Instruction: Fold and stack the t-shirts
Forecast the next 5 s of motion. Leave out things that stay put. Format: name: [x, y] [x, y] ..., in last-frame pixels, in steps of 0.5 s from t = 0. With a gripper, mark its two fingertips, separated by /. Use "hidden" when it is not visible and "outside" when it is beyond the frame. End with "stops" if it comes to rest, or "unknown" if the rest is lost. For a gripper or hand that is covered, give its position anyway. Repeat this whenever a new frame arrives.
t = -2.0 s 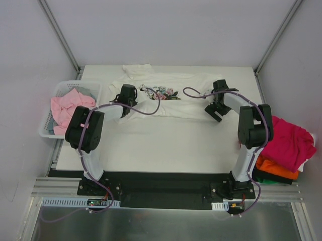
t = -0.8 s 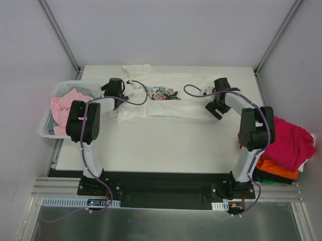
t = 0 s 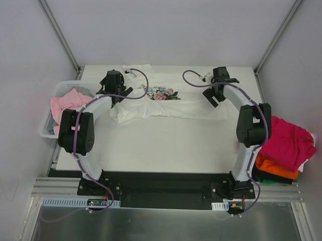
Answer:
white t-shirt with floral print: [165, 95] [165, 96] [165, 96] [165, 96] [166, 101] [168, 107] [169, 108] [169, 108] [169, 108] [169, 111] [168, 115]
robot's left gripper: [108, 82]/[119, 93] [119, 95]/[129, 107] [119, 95]/[128, 108] [117, 97]/[125, 110] [117, 102]/[125, 116] [123, 113]/[129, 128] [120, 114]/[127, 130] [124, 113]/[130, 128] [123, 113]/[129, 127] [121, 117]/[128, 131] [119, 122]/[126, 137]
robot's right gripper: [217, 104]/[229, 94] [215, 109]/[226, 99] [214, 111]/[225, 100] [216, 111]/[226, 99] [220, 117]/[230, 105] [225, 130]/[236, 117] [226, 131]/[238, 118] [222, 127]/[232, 114] [222, 124]/[232, 112] [223, 130]/[233, 117] [224, 133]/[234, 121]

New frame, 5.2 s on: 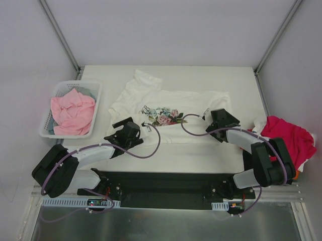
robot's left gripper: [118, 125]/[126, 139] [116, 125]/[125, 140] [118, 108]/[128, 122] [124, 78]/[137, 89] [128, 74]/[142, 84] [133, 72]/[145, 81] [130, 69]/[143, 76] [133, 74]/[144, 80] [137, 76]/[141, 79] [138, 81]/[139, 82] [138, 81]/[138, 81]
robot's right gripper: [224, 135]/[234, 123] [224, 139]/[234, 126] [224, 120]/[236, 108] [217, 90]/[232, 83] [215, 92]/[230, 89] [215, 95]/[229, 93] [213, 100]/[227, 98] stops

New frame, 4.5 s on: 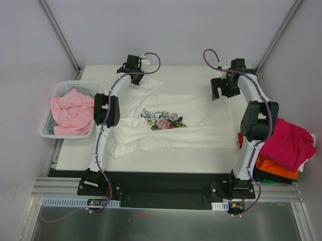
robot's left gripper: [138, 82]/[138, 82] [138, 81]/[138, 81] [135, 69]/[139, 72] [131, 68]/[142, 78] [130, 78]/[139, 89] [131, 79]/[139, 91] [130, 80]/[138, 92] [132, 85]/[140, 97] [134, 73]/[144, 85] [130, 80]/[143, 88] [124, 84]/[137, 91]
robot's right gripper: [213, 100]/[227, 97] [213, 101]/[227, 99] [213, 102]/[227, 99] [212, 104]/[226, 101] [214, 107]/[227, 101] [218, 118]/[231, 110] [220, 121]/[232, 112] [221, 127]/[233, 117] [220, 127]/[233, 118] stops

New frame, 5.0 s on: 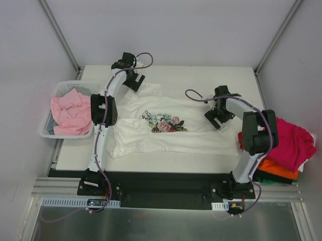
robot's left gripper: [124, 84]/[137, 91] [128, 82]/[140, 89] [131, 80]/[144, 86] [132, 84]/[143, 90] [135, 85]/[140, 89] [137, 86]/[137, 86] [138, 88]/[139, 88] [138, 89]/[138, 90] [138, 90]/[138, 90] [137, 91]/[137, 92] [136, 93]/[137, 93]
robot's right gripper: [218, 129]/[230, 119] [216, 129]/[228, 119] [216, 129]/[228, 119] [215, 129]/[227, 119] [214, 130]/[226, 120] [214, 130]/[226, 120] [216, 111]/[229, 102] [212, 103]/[225, 98] [215, 106]/[229, 102] [217, 108]/[230, 104] [221, 107]/[228, 105]

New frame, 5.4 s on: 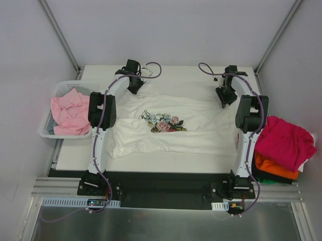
white t-shirt with floral print: [169, 123] [169, 123] [169, 122] [169, 122] [169, 127] [169, 129] [169, 131] [169, 133] [168, 134] [167, 135] [167, 136]
robot's left gripper: [136, 93]/[137, 93] [136, 93]/[136, 93] [134, 87]/[134, 87] [132, 84]/[132, 84] [128, 96]/[129, 96] [126, 104]/[126, 104] [126, 108]/[126, 108] [125, 113]/[125, 113] [124, 118]/[124, 118] [122, 123]/[122, 123] [115, 116]/[123, 131]
robot's right gripper: [224, 107]/[228, 105] [227, 106]/[227, 106] [229, 105]/[229, 105] [232, 107]/[232, 107] [231, 113]/[231, 113] [227, 122]/[228, 122] [227, 127]/[228, 126] [224, 135]/[230, 132] [225, 140]/[231, 137] stops

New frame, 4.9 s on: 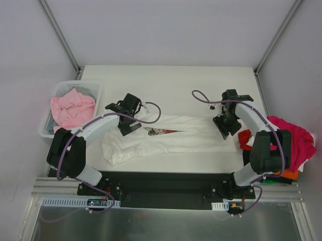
white t-shirt with floral print: [167, 136] [167, 136] [167, 136] [167, 135] [169, 123] [169, 116] stops
robot's left gripper: [116, 116]/[123, 130] [123, 104]/[133, 119] [128, 110]/[137, 124] [128, 114]/[135, 128] [132, 98]/[140, 112] [131, 90]/[140, 103] [135, 77]/[147, 90] [140, 85]/[150, 96] [141, 86]/[151, 96] [140, 88]/[147, 94] [142, 94]/[143, 94]
robot's right gripper: [224, 138]/[231, 135] [223, 134]/[229, 131] [220, 132]/[226, 129] [220, 129]/[225, 126] [222, 122]/[228, 118] [223, 122]/[229, 118] [217, 123]/[223, 119] [218, 126]/[224, 121] [218, 127]/[223, 123] stops

